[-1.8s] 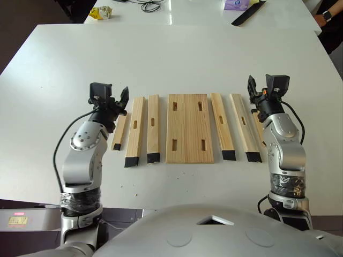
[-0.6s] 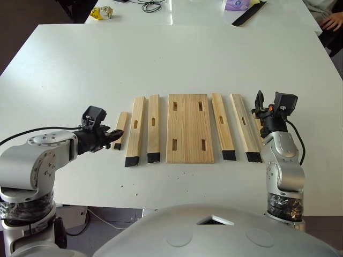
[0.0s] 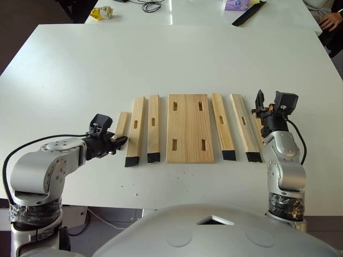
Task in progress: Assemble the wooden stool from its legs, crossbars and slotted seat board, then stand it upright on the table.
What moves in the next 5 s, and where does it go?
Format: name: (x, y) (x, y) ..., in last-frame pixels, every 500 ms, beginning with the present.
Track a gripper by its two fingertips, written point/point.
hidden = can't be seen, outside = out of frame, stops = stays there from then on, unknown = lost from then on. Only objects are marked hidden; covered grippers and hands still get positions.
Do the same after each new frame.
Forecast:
left gripper: (128, 138)/(114, 134) (125, 139)/(109, 136) (122, 129)/(108, 125) (129, 130)/(116, 125) (139, 133)/(127, 128) (137, 132)/(124, 127) (131, 130)/(119, 125) (128, 131)/(116, 126) (127, 132)/(114, 128) (126, 134)/(113, 129) (128, 135)/(115, 131)
right gripper: (260, 89)/(278, 92) (259, 90)/(276, 92) (257, 91)/(273, 93) (255, 92)/(272, 95) (255, 92)/(272, 94) (257, 91)/(273, 94) (259, 91)/(275, 94) (259, 91)/(275, 94) (258, 92)/(274, 95) (256, 93)/(273, 95) (256, 96)/(272, 99)

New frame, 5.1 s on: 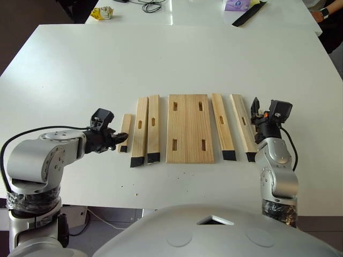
short wooden crossbar with one taped end: (125, 133) (125, 133) (124, 133) (123, 132) (122, 130) (113, 106) (124, 53) (190, 43) (214, 70) (216, 76) (218, 81)
left gripper: (129, 135)/(116, 131) (130, 140)/(117, 136) (129, 140)/(119, 138) (126, 137)/(118, 136) (125, 134)/(117, 133) (117, 112)/(109, 111) (128, 65)/(118, 62) (187, 64)/(178, 55) (206, 91)/(199, 79) (208, 96)/(201, 84) (211, 101)/(204, 88)
right gripper: (256, 97)/(272, 100) (255, 100)/(271, 103) (255, 102)/(272, 105) (256, 101)/(272, 105) (256, 101)/(272, 104) (263, 91)/(279, 94) (267, 65)/(281, 65) (232, 65)/(238, 53) (216, 81)/(220, 66) (212, 87)/(213, 73) (208, 93)/(207, 81)

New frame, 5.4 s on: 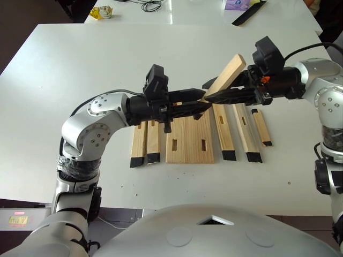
short wooden crossbar with one taped end: (219, 86) (234, 67) (254, 93) (257, 107) (256, 113) (256, 119) (255, 122) (254, 125) (252, 127) (250, 127) (248, 128)
pale wooden leg with taped end: (245, 127) (245, 127) (245, 127) (245, 127) (245, 127) (245, 130) (244, 133) (243, 137) (242, 139) (240, 141) (237, 143)
left gripper: (212, 104)/(206, 92) (205, 116)/(197, 99) (196, 120)/(187, 103) (194, 120)/(185, 103) (193, 120)/(184, 103) (193, 119)/(183, 102) (194, 119)/(184, 102) (194, 121)/(184, 104) (194, 123)/(185, 105) (195, 125)/(186, 107) (195, 127)/(187, 109)
right gripper: (204, 99)/(202, 87) (218, 78)/(219, 66) (241, 101)/(242, 91) (246, 114)/(247, 103) (246, 120)/(248, 109) (246, 125)/(247, 114) (245, 129)/(246, 118) (244, 132)/(244, 121) (241, 134)/(241, 123) (239, 135)/(239, 124) (237, 136)/(237, 126)

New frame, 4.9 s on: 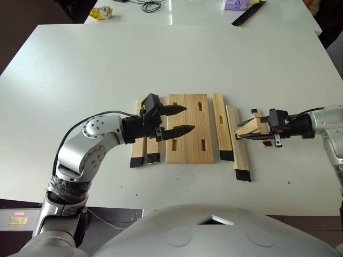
short wooden crossbar with one taped end: (248, 128) (243, 124) (240, 120) (240, 120) (241, 122) (241, 120) stops
pale wooden leg with taped end: (238, 143) (235, 140) (233, 136) (234, 137) (234, 139) (234, 137) (234, 137) (234, 137) (234, 137) (234, 137) (234, 133)
left gripper: (195, 126)/(187, 109) (195, 127)/(188, 109) (196, 126)/(189, 109) (196, 124)/(189, 107) (197, 122)/(189, 104) (196, 120)/(188, 103) (196, 119)/(188, 102) (197, 118)/(188, 100) (196, 117)/(187, 100) (177, 95)/(164, 83) (170, 84)/(156, 73)
right gripper: (237, 136)/(237, 125) (233, 131)/(233, 121) (230, 127)/(230, 117) (229, 129)/(230, 118) (228, 135)/(229, 119) (232, 117)/(235, 97) (223, 112)/(227, 93) (213, 108)/(218, 89) (218, 92)/(222, 75) (223, 134)/(223, 117) (225, 160)/(224, 142)

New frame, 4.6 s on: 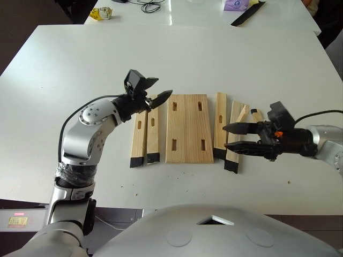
short wooden crossbar with one taped end: (242, 119) (241, 117) (241, 115) (243, 110) (243, 110) (243, 110) (243, 110) (243, 110) (244, 110) (245, 110) (250, 96)
pale wooden leg with taped end: (234, 137) (234, 131) (234, 127) (237, 128) (237, 128) (237, 128) (237, 128) (237, 128) (238, 128) (239, 128) (241, 114)
left gripper: (173, 90)/(159, 79) (170, 83)/(155, 72) (167, 78)/(152, 68) (165, 82)/(149, 72) (161, 88)/(145, 78) (163, 89)/(147, 80) (166, 91)/(150, 82) (168, 93)/(152, 84) (170, 94)/(154, 86) (170, 94)/(154, 85) (167, 88)/(150, 80)
right gripper: (224, 145)/(222, 128) (225, 164)/(224, 146) (228, 173)/(228, 155) (232, 145)/(239, 128) (231, 134)/(245, 129) (233, 133)/(248, 130) (231, 135)/(249, 132) (228, 138)/(249, 136) (231, 140)/(251, 138) (236, 139)/(251, 137) (238, 126)/(252, 123)

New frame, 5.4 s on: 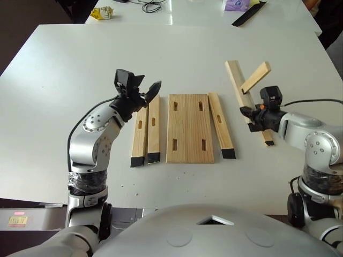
short wooden crossbar with one taped end: (256, 78) (279, 16) (281, 22) (272, 41) (266, 48) (265, 52) (240, 56) (197, 91) (182, 110) (186, 124) (189, 132)
pale wooden leg with taped end: (244, 96) (237, 38) (210, 45) (191, 67) (189, 77) (189, 80) (176, 77) (146, 95) (139, 113) (145, 127) (146, 134)
left gripper: (161, 81)/(145, 75) (175, 70)/(163, 63) (204, 77)/(193, 61) (217, 90)/(205, 68) (219, 95)/(209, 74) (218, 96)/(210, 77) (203, 89)/(196, 74) (171, 112)/(166, 94) (159, 126)/(156, 109) (163, 139)/(161, 122) (165, 145)/(163, 127)
right gripper: (240, 109)/(254, 107) (238, 68)/(253, 57) (228, 89)/(238, 70) (222, 113)/(226, 92) (220, 120)/(223, 98) (221, 123)/(223, 101) (229, 131)/(228, 104) (240, 137)/(245, 110) (237, 139)/(245, 113) (236, 136)/(245, 110) (235, 134)/(243, 108)

